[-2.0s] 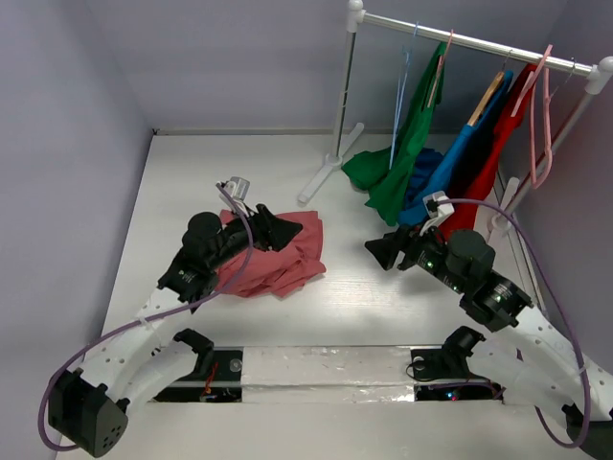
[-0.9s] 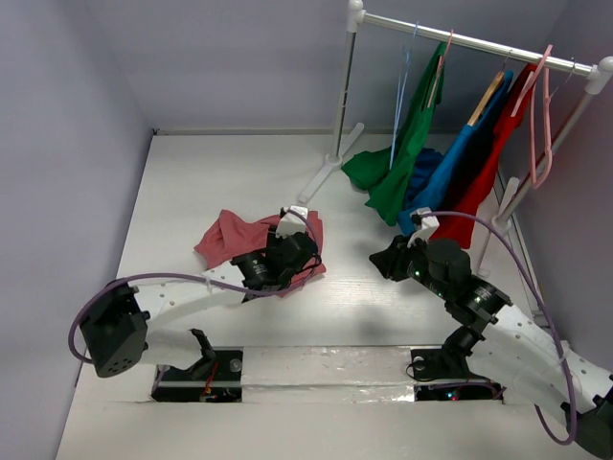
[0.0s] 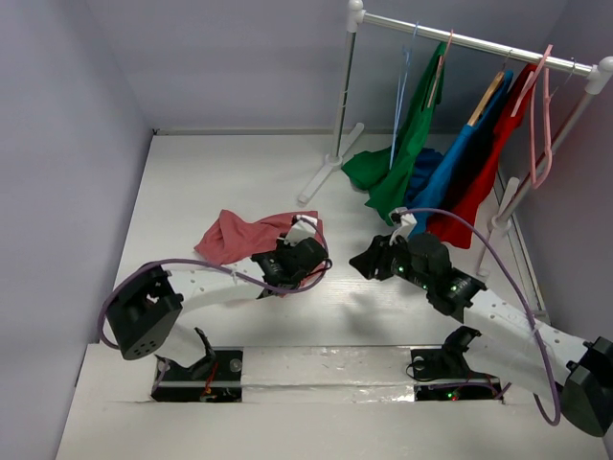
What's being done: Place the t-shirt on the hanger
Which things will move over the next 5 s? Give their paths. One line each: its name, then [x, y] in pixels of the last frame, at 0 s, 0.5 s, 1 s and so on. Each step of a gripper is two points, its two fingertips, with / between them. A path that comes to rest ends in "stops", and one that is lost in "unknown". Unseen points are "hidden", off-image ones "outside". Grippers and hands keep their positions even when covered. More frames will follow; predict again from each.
salmon-pink t-shirt: [265, 252] [265, 252] [265, 252] [265, 252] [265, 252] [271, 252] [281, 252] [284, 252] [285, 252] [287, 251] [292, 248]
robot's left gripper: [284, 259]/[292, 261] [284, 260]/[285, 260] [280, 251]/[292, 253] [280, 262]/[293, 265] [282, 266]/[283, 266] [284, 250]/[286, 250] [286, 236]/[287, 236] [280, 228]/[282, 228] stops
robot's right gripper: [349, 260]/[358, 258] [345, 261]/[354, 258] [329, 268]/[332, 267] [328, 267]/[333, 264] [327, 265]/[332, 263] [312, 266]/[323, 261] [289, 252]/[300, 244] [282, 241]/[291, 232] [285, 234]/[291, 226] [292, 226]/[292, 226] [307, 216]/[307, 216]

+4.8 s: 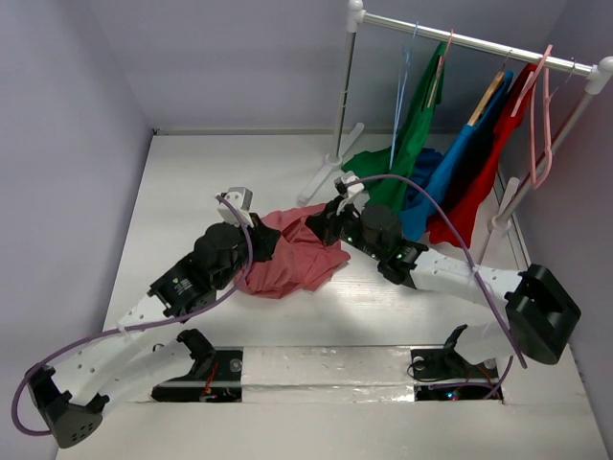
salmon-pink t-shirt: [288, 251] [297, 244] [283, 258] [272, 269] [273, 266] [270, 256] [262, 236] [242, 207] [263, 251] [259, 247] [259, 247]
robot's left gripper: [277, 231]/[279, 231] [264, 214]/[266, 214] [163, 124]/[165, 124] [283, 244]/[284, 244] [280, 273]/[299, 275] [287, 272]/[289, 272] [236, 191]/[238, 191] [202, 136]/[204, 135] [285, 245]/[288, 246] [304, 251]/[315, 253] [308, 246]/[311, 246]
robot's right gripper: [303, 218]/[303, 218] [304, 192]/[304, 192] [258, 111]/[258, 111] [310, 218]/[310, 218] [325, 208]/[325, 208] [338, 205]/[338, 205] [335, 216]/[335, 216] [298, 221]/[298, 221] [325, 235]/[325, 235] [328, 230]/[328, 230] [328, 230]/[328, 230]

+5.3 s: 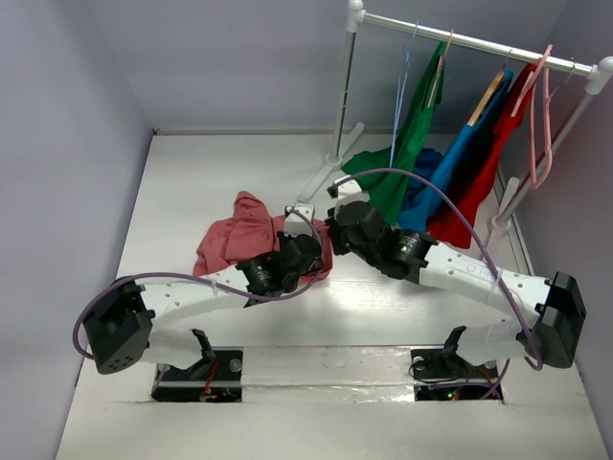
robot's left gripper: [305, 242]/[306, 242] [311, 236]/[317, 237] [312, 233]/[318, 235] [303, 229]/[313, 231] [303, 227]/[305, 228] [296, 235]/[297, 235] [303, 237]/[304, 238] [310, 237]/[311, 237] stops
robot's right gripper: [329, 231]/[329, 231] [331, 231]/[331, 231] [334, 232]/[334, 232] [335, 233]/[335, 233] [339, 230]/[339, 230] [345, 236]/[345, 236] [337, 251]/[354, 242] [365, 104]/[369, 104] [389, 89]/[408, 89] [399, 93]/[399, 93] [408, 88]/[408, 88]

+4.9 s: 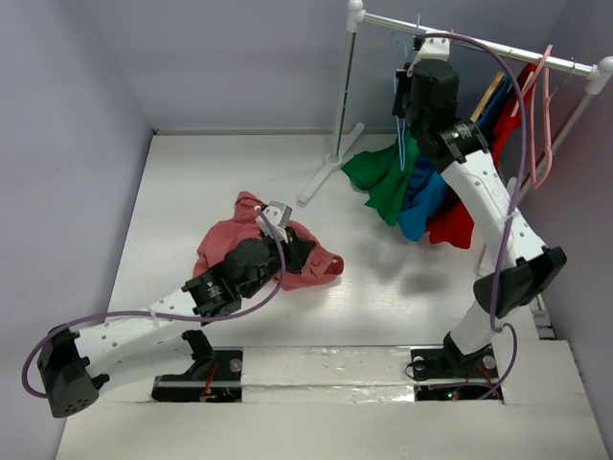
salmon-pink t-shirt: [265, 246] [271, 244] [276, 243] [277, 239] [277, 238] [276, 239] [282, 230] [287, 221] [296, 208] [313, 225] [313, 221]
light blue wire hanger: [403, 93] [398, 144] [392, 194] [386, 237] [378, 251] [374, 241] [369, 230] [364, 218] [369, 209] [338, 199] [341, 200]
robot's left gripper: [312, 241]/[314, 241] [311, 234]/[313, 234] [303, 203]/[304, 203] [298, 170]/[300, 170] [300, 172]/[302, 172] [295, 176]/[297, 176] [306, 173]/[308, 173] [322, 187]/[323, 187] [330, 156]/[332, 157] [347, 177]/[357, 182] [264, 148]/[291, 144]
robot's right gripper: [405, 90]/[405, 90] [399, 122]/[399, 122] [400, 195]/[400, 195] [397, 254]/[397, 254] [389, 254]/[389, 254] [384, 245]/[384, 245] [358, 254]/[358, 254] [346, 227]/[346, 227] [370, 210]/[370, 210] [346, 203]/[346, 203] [356, 206]/[356, 206]

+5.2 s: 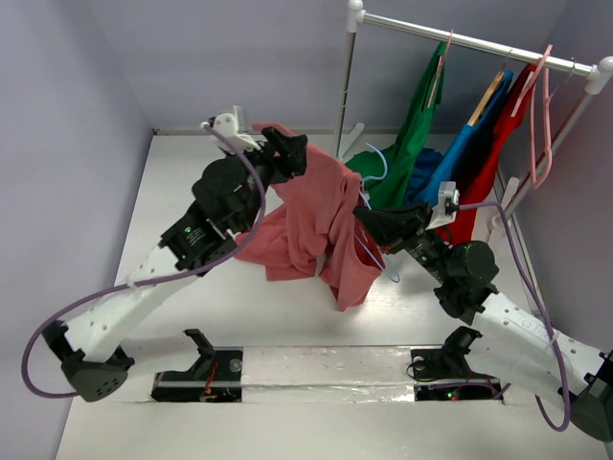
salmon-pink t-shirt: [312, 219] [312, 220] [312, 221] [311, 222] [311, 225] [311, 227] [306, 226] [301, 225] [298, 226] [295, 223] [292, 218]
light blue wire hanger: [342, 200] [339, 195] [335, 190] [331, 185] [330, 188] [328, 190] [313, 184] [300, 180] [294, 182] [289, 179] [285, 173]
robot's left gripper: [277, 140]/[302, 136] [305, 140]/[307, 139] [349, 177]/[351, 178] [278, 154]/[300, 153] [316, 153]/[338, 148] [328, 156]/[340, 153] [329, 157]/[331, 156] [296, 156]/[298, 155] [292, 162]/[294, 161] [289, 156]/[290, 155] [290, 155]/[292, 154]
robot's right gripper: [355, 207]/[355, 207] [351, 208]/[351, 208] [338, 192]/[338, 192] [342, 189]/[342, 189] [339, 194]/[339, 194] [333, 195]/[333, 195] [328, 197]/[328, 197] [340, 211]/[344, 207] [335, 245]/[340, 240] [328, 274]/[335, 265] [321, 266]/[327, 260]

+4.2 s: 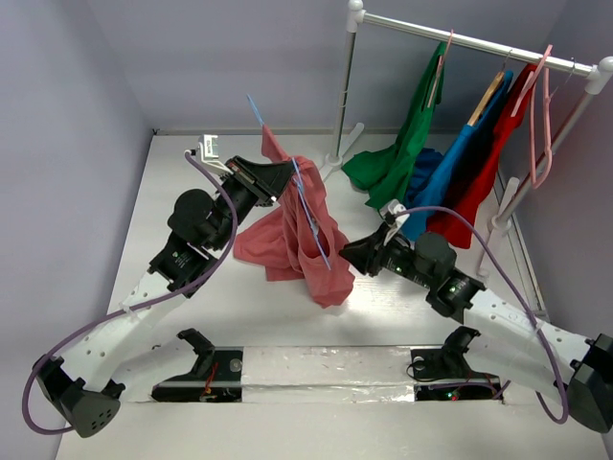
salmon-pink t-shirt: [297, 226] [294, 221] [291, 216] [290, 214] [294, 228] [297, 240] stops
light blue wire hanger: [292, 183] [288, 177] [284, 171] [280, 166] [280, 185] [279, 202] [279, 202] [279, 202] [282, 203] [284, 204] [288, 205]
robot's left gripper: [292, 161]/[294, 161] [290, 156]/[292, 155] [289, 153]/[291, 153] [276, 132]/[278, 131] [282, 168]/[284, 167] [278, 188]/[279, 187] [279, 187]/[281, 186] [278, 183]/[279, 182] [281, 186]/[282, 186] [285, 190]/[286, 189] [277, 191]/[286, 186]
robot's right gripper: [337, 253]/[341, 249] [324, 272]/[331, 263] [325, 262]/[325, 262] [337, 272]/[337, 272] [320, 275]/[327, 267] [323, 284]/[334, 274] [318, 297]/[332, 282] [312, 294]/[321, 287] [312, 271]/[319, 266] [302, 253]/[308, 248] [304, 246]/[304, 246]

